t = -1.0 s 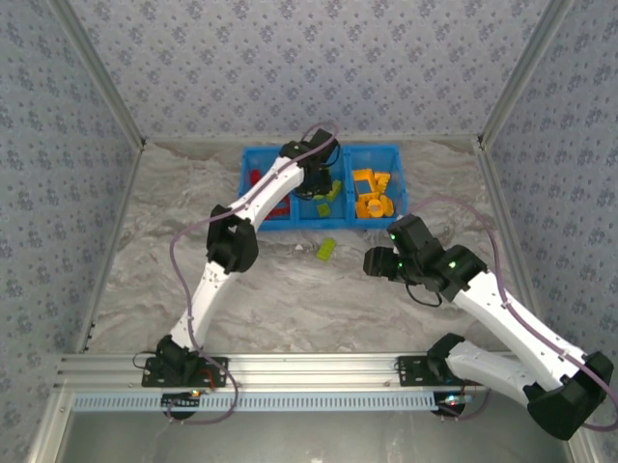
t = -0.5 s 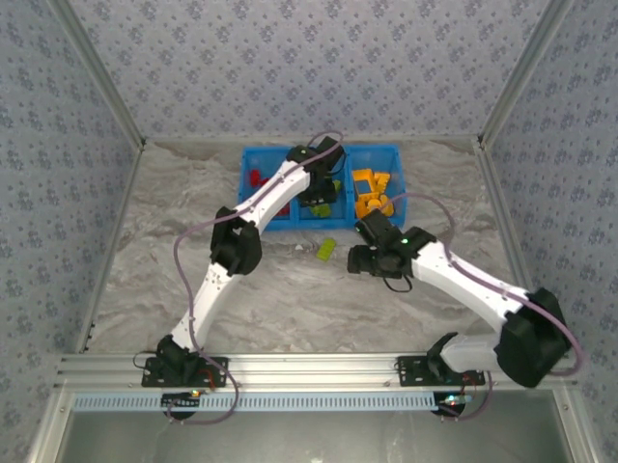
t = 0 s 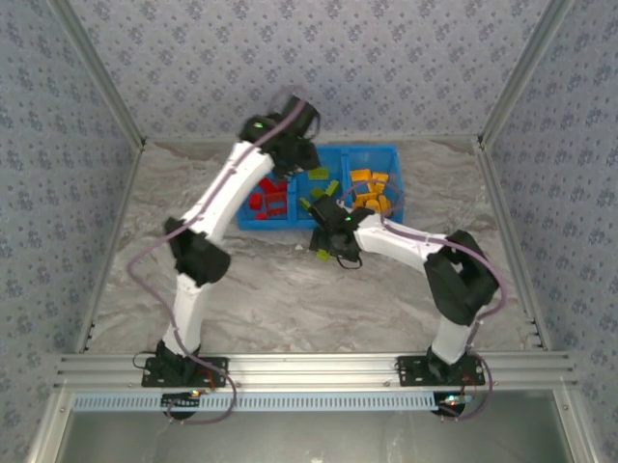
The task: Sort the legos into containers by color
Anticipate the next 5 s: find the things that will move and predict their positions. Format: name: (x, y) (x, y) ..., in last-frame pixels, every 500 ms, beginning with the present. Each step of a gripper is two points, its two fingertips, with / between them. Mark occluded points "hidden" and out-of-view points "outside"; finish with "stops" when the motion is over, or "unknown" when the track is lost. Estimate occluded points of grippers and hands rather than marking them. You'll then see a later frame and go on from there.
long green lego brick: (326, 249) (322, 235) (318, 221) (314, 206) stops
robot's left gripper: (286, 173)/(308, 165) (225, 229)/(247, 218) (218, 282)/(238, 269) (222, 263)/(243, 251) (222, 261)/(242, 249) (217, 262)/(247, 246) (181, 256)/(217, 241) (156, 259)/(191, 251) (166, 229)/(198, 222) (174, 235)/(205, 230) (172, 225)/(204, 220)
robot's right gripper: (320, 245)/(346, 252) (322, 252)/(339, 259) (322, 246)/(330, 248) (330, 203)/(339, 202) (331, 202)/(346, 200) (320, 181)/(341, 180) (418, 211)/(460, 222) (445, 249)/(478, 265) (434, 222)/(467, 233) (437, 224)/(470, 236) (419, 220)/(452, 226)

